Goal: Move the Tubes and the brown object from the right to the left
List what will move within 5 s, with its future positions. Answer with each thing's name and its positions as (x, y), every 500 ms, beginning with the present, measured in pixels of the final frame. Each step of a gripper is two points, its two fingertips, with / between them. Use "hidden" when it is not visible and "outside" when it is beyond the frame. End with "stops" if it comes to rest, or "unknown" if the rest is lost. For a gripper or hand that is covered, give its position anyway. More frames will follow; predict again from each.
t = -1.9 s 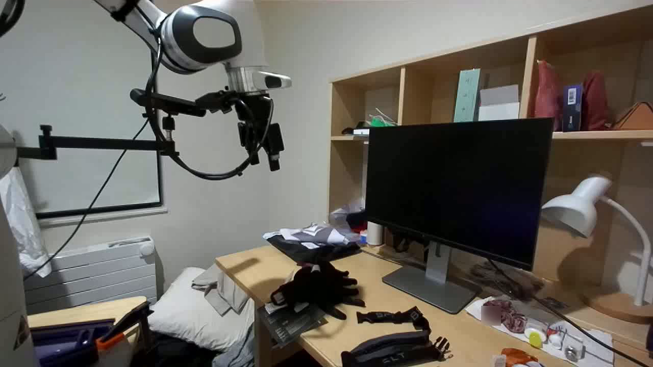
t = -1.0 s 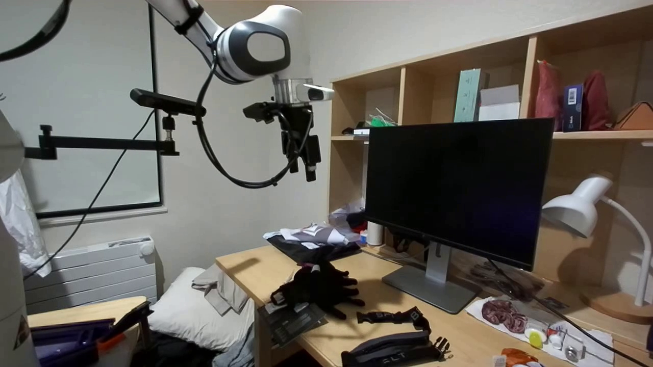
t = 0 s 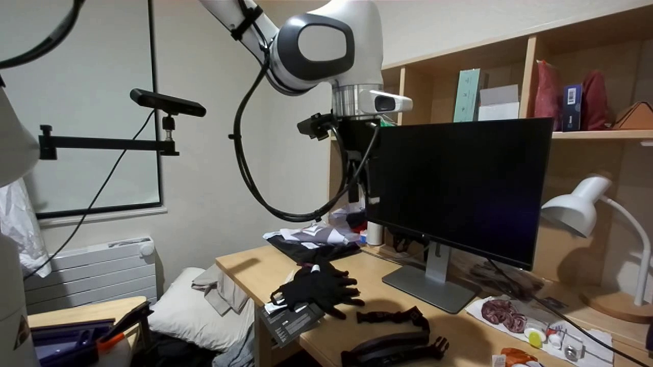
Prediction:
gripper: (371, 216)/(355, 203) (372, 217)/(354, 204) (443, 257)/(405, 238) (484, 312)/(437, 283) (491, 305)/(443, 279) (487, 343)/(445, 312) (465, 358)/(439, 324) (468, 362)/(451, 328) outside/(447, 345) outside/(457, 363) outside

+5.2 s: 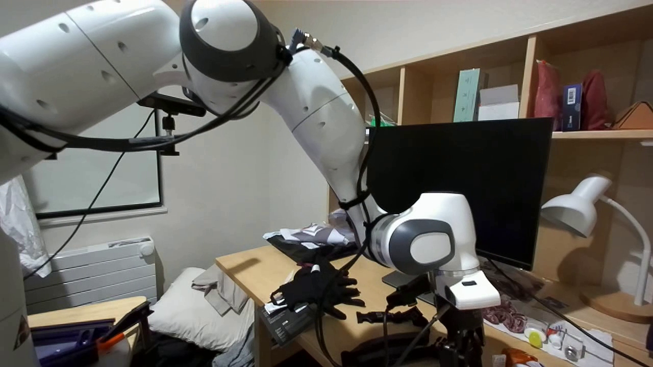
small white and red tube: hidden hidden hidden (452, 326) (424, 313) (416, 298) (398, 286) (369, 277) (378, 286) (381, 291) (380, 295)
gripper: outside outside outside (465, 338)/(466, 331) (427, 317)/(426, 311) (428, 315)/(427, 310) (402, 279)/(399, 274) (375, 276)/(371, 272) (386, 286)/(382, 282) (386, 295)/(382, 292) (395, 293)/(384, 287)

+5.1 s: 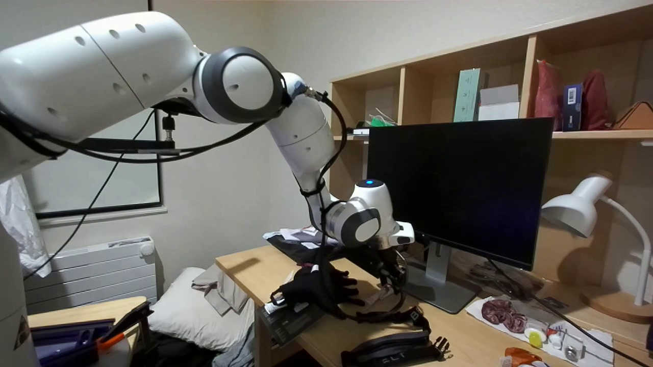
gripper: (397, 292)/(385, 285) (413, 276)/(392, 264) (410, 271)/(387, 258) (412, 246)/(384, 236) (429, 240)/(397, 231) (462, 269)/(425, 255) (518, 323)/(468, 301) (527, 360)/(474, 333) (529, 362)/(476, 334) outside/(502, 355) outside

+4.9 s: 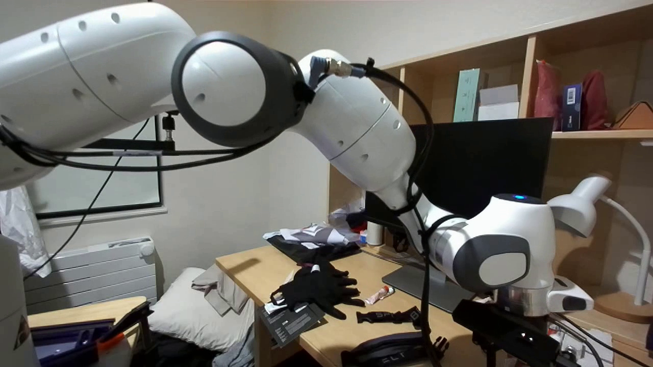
brown pouch holding tubes: (521, 363) (521, 363) (516, 358) (490, 325) (460, 284) (440, 270) (421, 255) (384, 237) (354, 225) (350, 237) (338, 251)
gripper: outside outside outside (490, 329)/(486, 327) (447, 280)/(444, 279) (445, 282)/(441, 280) (432, 266)/(429, 265) (377, 239)/(374, 238) (355, 226)/(353, 226) (353, 238)/(350, 237) (338, 255)/(335, 254)

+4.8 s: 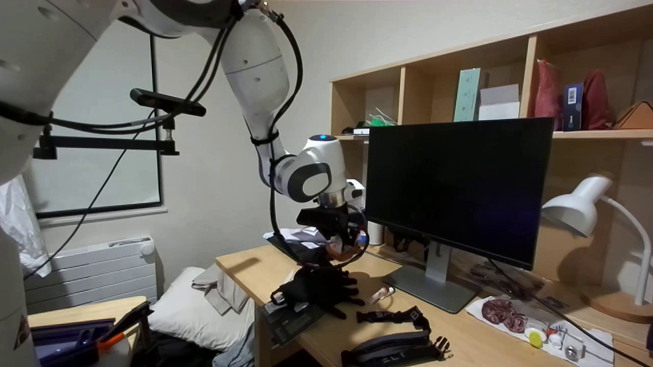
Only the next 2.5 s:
brown pouch holding tubes: (343, 249) (331, 255) (331, 258) (354, 258) (360, 261) (360, 261)
gripper: (342, 251)/(339, 250) (331, 258)/(329, 257) (335, 256)/(322, 252) (337, 245)/(314, 238) (335, 241)/(310, 233) (355, 242)/(327, 233)

